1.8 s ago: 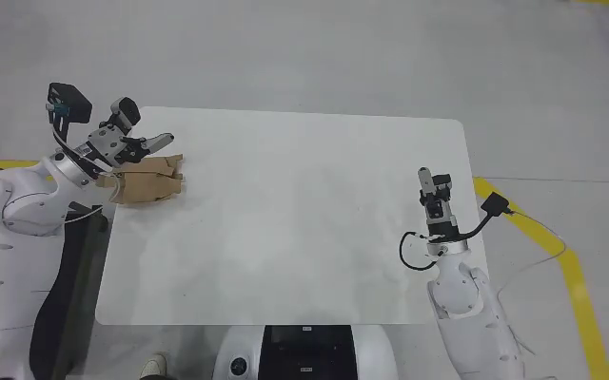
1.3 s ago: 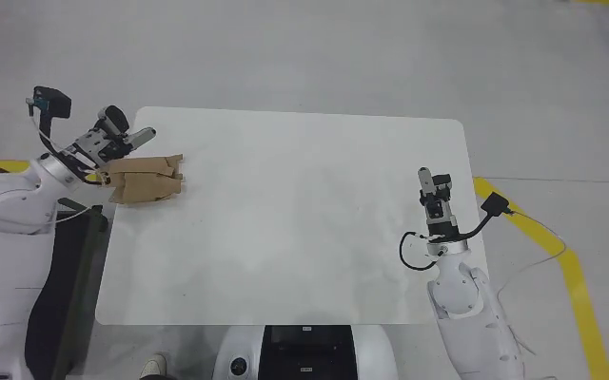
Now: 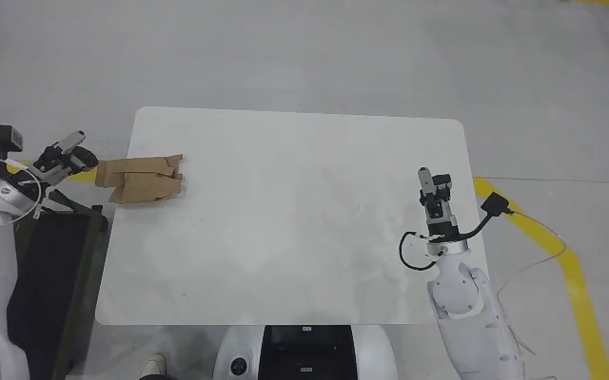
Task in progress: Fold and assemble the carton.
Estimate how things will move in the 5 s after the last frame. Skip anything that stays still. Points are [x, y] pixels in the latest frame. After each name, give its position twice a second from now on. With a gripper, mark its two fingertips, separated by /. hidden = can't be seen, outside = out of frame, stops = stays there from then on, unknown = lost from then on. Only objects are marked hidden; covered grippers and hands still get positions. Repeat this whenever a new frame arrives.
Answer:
brown cardboard carton: [144, 179] [144, 179] [144, 179] [144, 179] [143, 173] [141, 158] [163, 149] [191, 154] [207, 151] [207, 151] [224, 158]
robot's left gripper: [91, 153]/[80, 132] [76, 170]/[65, 139] [91, 193]/[89, 160] [106, 189]/[106, 158] [112, 167]/[111, 163] [99, 139]/[99, 139] [131, 119]/[131, 118] [168, 118]/[168, 118] [175, 110]/[175, 110] [175, 110]/[175, 110] [195, 116]/[195, 115]
robot's right gripper: [421, 170]/[433, 171] [421, 170]/[433, 171] [421, 170]/[433, 171] [421, 170]/[433, 171] [421, 170]/[433, 171] [421, 170]/[433, 171] [421, 170]/[433, 171] [421, 170]/[433, 171] [421, 170]/[433, 171] [421, 170]/[433, 171] [386, 178]/[398, 177]

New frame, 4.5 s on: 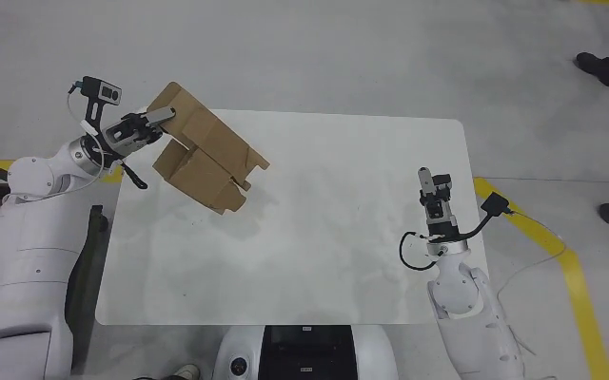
brown cardboard carton: [207, 151] [224, 158] [235, 153] [246, 149] [263, 151] [270, 152] [270, 151] [271, 152] [272, 152] [273, 152] [275, 156]
robot's left gripper: [175, 110]/[175, 110] [195, 116]/[195, 115] [217, 108]/[217, 108] [223, 107]/[223, 106] [237, 109]/[237, 109] [243, 117]/[243, 116] [243, 121]/[243, 120] [244, 125]/[244, 124] [245, 128]/[245, 128] [246, 128]/[246, 128] [250, 129]/[250, 129]
robot's right gripper: [421, 170]/[433, 171] [386, 178]/[398, 177] [339, 188]/[339, 190] [328, 194]/[328, 194] [300, 205]/[294, 206] [298, 207]/[287, 205] [308, 200]/[291, 198] [322, 196]/[294, 194] [325, 194]/[294, 191] [336, 189]/[297, 185] [334, 193]/[294, 187]

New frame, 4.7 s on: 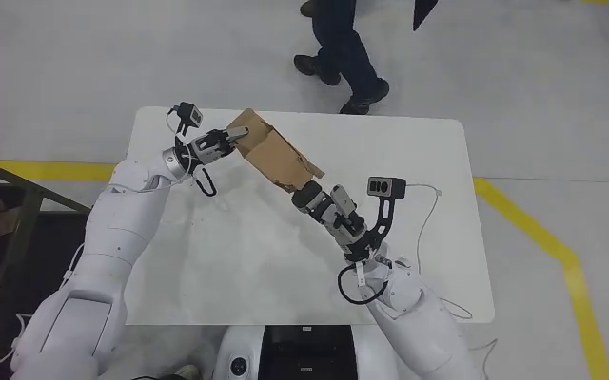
brown cardboard carton: [274, 152] [275, 158] [275, 161] [273, 160] [271, 157] [275, 168] [279, 177] [278, 177] [274, 181] [270, 185] [266, 188]
robot's left gripper: [248, 129]/[248, 129] [252, 130]/[252, 130] [250, 126]/[250, 126] [246, 123]/[246, 123] [245, 127]/[245, 127] [228, 137]/[208, 117] [222, 155]/[199, 140] [233, 161]/[209, 145] [236, 163]/[219, 146] [246, 178]/[227, 158] [252, 185]/[225, 160]
robot's right gripper: [339, 191]/[297, 185] [330, 191]/[295, 185] [312, 191]/[292, 187] [292, 192]/[285, 191] [287, 190]/[287, 190] [297, 186]/[297, 186] [299, 193]/[299, 193] [300, 188]/[300, 189] [293, 196]/[293, 196] [292, 190]/[291, 190] [288, 198]/[288, 199]

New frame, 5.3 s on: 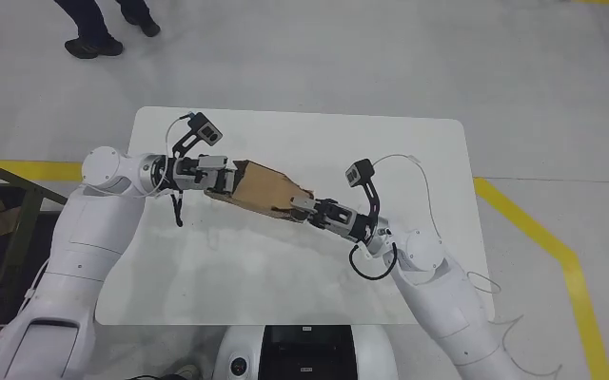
brown cardboard carton: [263, 189] [257, 188] [257, 196] [256, 198] [252, 201] [252, 202] [254, 200] [252, 198] [247, 195] stops
robot's left gripper: [252, 186]/[222, 160] [251, 185]/[244, 176] [250, 189]/[247, 183] [253, 195]/[251, 191] [253, 197]/[252, 197] [252, 198]/[252, 198] [263, 200]/[263, 200] [254, 193]/[253, 193] [249, 193]/[249, 193] [250, 180]/[249, 180] [246, 184]/[246, 183]
robot's right gripper: [290, 199]/[290, 199] [288, 200]/[288, 200] [289, 205]/[289, 205] [288, 206]/[288, 206] [287, 205]/[286, 208] [293, 198]/[283, 211] [276, 201]/[264, 211] [292, 187]/[275, 196] [303, 181]/[283, 195] [293, 200]/[270, 212] [290, 202]/[266, 214]

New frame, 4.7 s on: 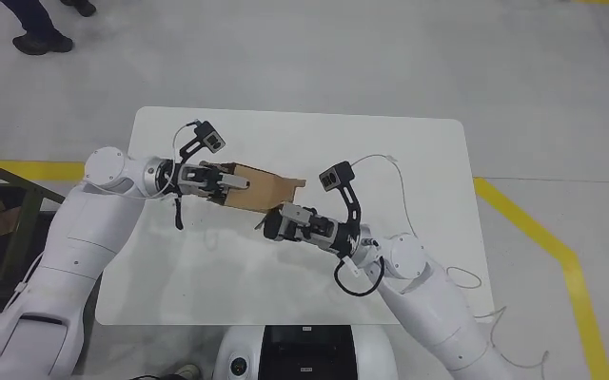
brown cardboard carton: [252, 191] [250, 193] [250, 198] [249, 200] [244, 191] [242, 186] stops
robot's left gripper: [250, 185]/[250, 184] [246, 185]/[245, 184] [247, 192]/[247, 191] [250, 201]/[250, 201] [240, 185]/[239, 184] [228, 169]/[227, 168] [232, 169]/[231, 168] [235, 168]/[234, 168] [236, 170]/[236, 170] [236, 174]/[235, 174] [236, 175]/[236, 175]
robot's right gripper: [284, 207]/[261, 219] [299, 196]/[273, 208] [302, 185]/[274, 197] [308, 175]/[281, 186] [344, 160]/[316, 175] [312, 183]/[297, 200] [289, 191]/[277, 204] [280, 199]/[269, 210] [282, 196]/[271, 206] [317, 170]/[293, 177] [331, 180]/[290, 182]

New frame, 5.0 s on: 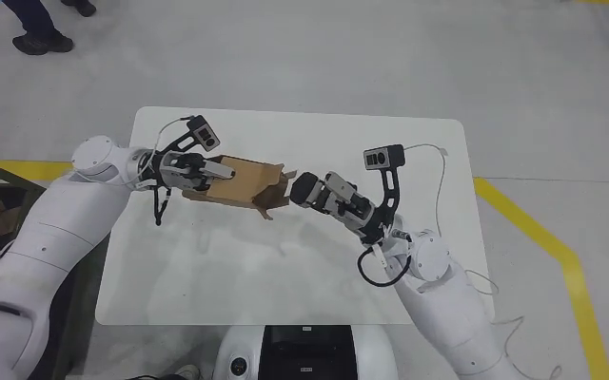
brown cardboard carton: [239, 184] [244, 194] [250, 204] [249, 202] [244, 193] [251, 199] [248, 215] [245, 219] [243, 208] [237, 193] [233, 183]
robot's left gripper: [236, 175]/[235, 174] [244, 183]/[244, 183] [251, 195]/[251, 195] [247, 190]/[247, 190] [242, 181]/[241, 181] [248, 193]/[248, 193] [251, 205]/[251, 205] [250, 206]/[250, 206] [242, 200]/[242, 200] [230, 180]/[230, 180] [220, 167]/[219, 166]
robot's right gripper: [331, 178]/[292, 181] [316, 191]/[276, 194] [321, 174]/[284, 178] [329, 169]/[290, 173] [323, 190]/[284, 191] [320, 182]/[285, 184] [315, 181]/[282, 184] [302, 191]/[271, 195] [330, 169]/[293, 171] [338, 169]/[314, 178] [300, 192]/[286, 203]

